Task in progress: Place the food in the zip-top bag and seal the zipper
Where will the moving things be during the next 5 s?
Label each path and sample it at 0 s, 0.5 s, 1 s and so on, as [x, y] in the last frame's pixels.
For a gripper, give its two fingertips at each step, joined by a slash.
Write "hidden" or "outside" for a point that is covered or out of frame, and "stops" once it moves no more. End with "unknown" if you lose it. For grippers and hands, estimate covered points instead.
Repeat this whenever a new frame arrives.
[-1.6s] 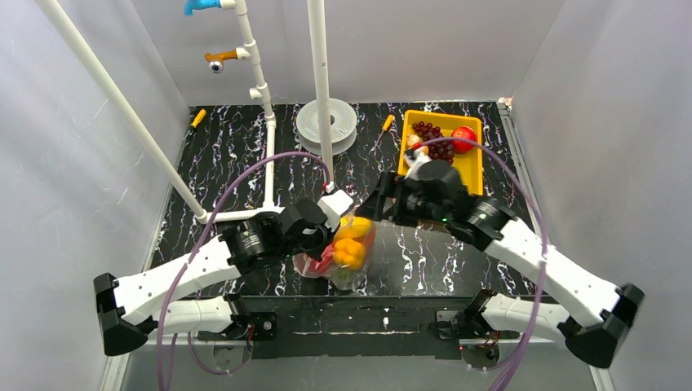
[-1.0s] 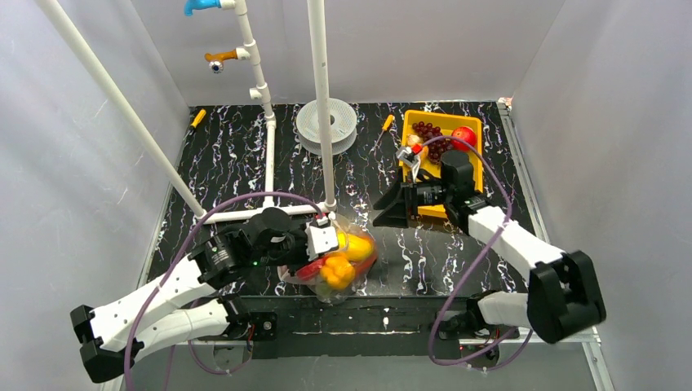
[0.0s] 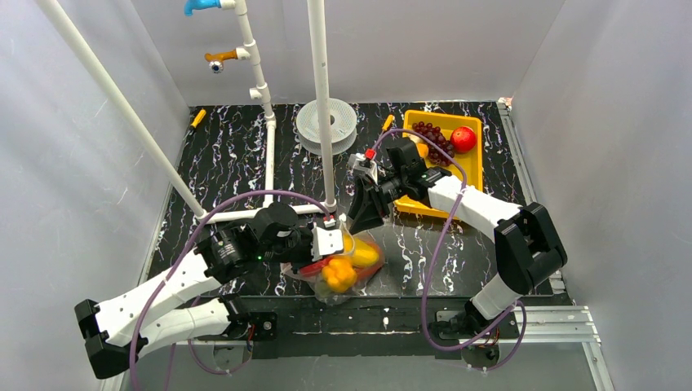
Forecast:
clear zip-top bag of toy food: [339, 262] [342, 262] [346, 254] [350, 249] [350, 249] [351, 249] [351, 249] [350, 250] [349, 247] [347, 238] [346, 234]
robot's left gripper: [330, 254]/[330, 254] [323, 232]/[330, 261] [339, 192]/[362, 213] [359, 195]/[365, 202] [363, 199]/[369, 206] [352, 192]/[367, 207] [359, 203]/[363, 208] [362, 207]/[363, 208] [360, 208]/[361, 209] [355, 204]/[356, 205] [346, 211]/[347, 212]
robot's right gripper: [349, 233]/[344, 226] [351, 223]/[351, 223] [360, 207]/[360, 207] [361, 209]/[361, 209] [361, 210]/[361, 210] [360, 212]/[360, 212] [360, 212]/[360, 212] [361, 216]/[361, 214] [359, 218]/[359, 217] [359, 207]/[359, 207] [370, 197]/[370, 197]

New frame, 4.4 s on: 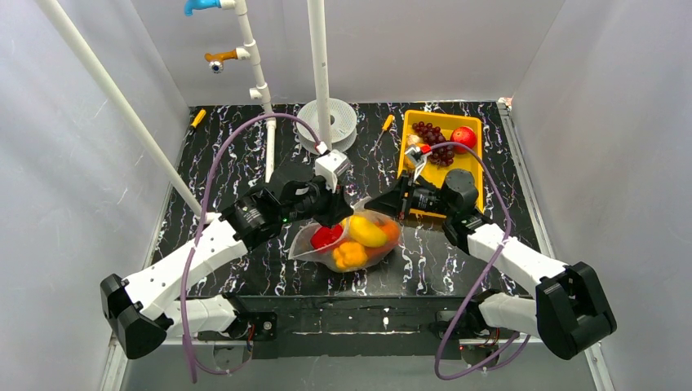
clear zip-top bag of toy food: [348, 239] [344, 234] [353, 232] [356, 234] [356, 235] [358, 243] [359, 247] [366, 244] stops
robot's left gripper: [351, 208]/[351, 208] [333, 217]/[334, 217] [312, 238]/[313, 239] [303, 244]/[304, 245] [287, 231]/[304, 244] [273, 216]/[298, 232] [264, 213]/[295, 230] [269, 212]/[300, 229] [269, 210]/[300, 227] [251, 201]/[285, 217] [163, 189]/[200, 207]
robot's right gripper: [366, 203]/[366, 203] [374, 195]/[374, 195] [387, 192]/[387, 192] [390, 195]/[390, 195] [379, 198]/[379, 198] [358, 217]/[358, 217] [370, 205]/[370, 205] [399, 216]/[399, 216] [401, 224]/[404, 224] [409, 207]/[439, 205] [469, 186]/[506, 180]

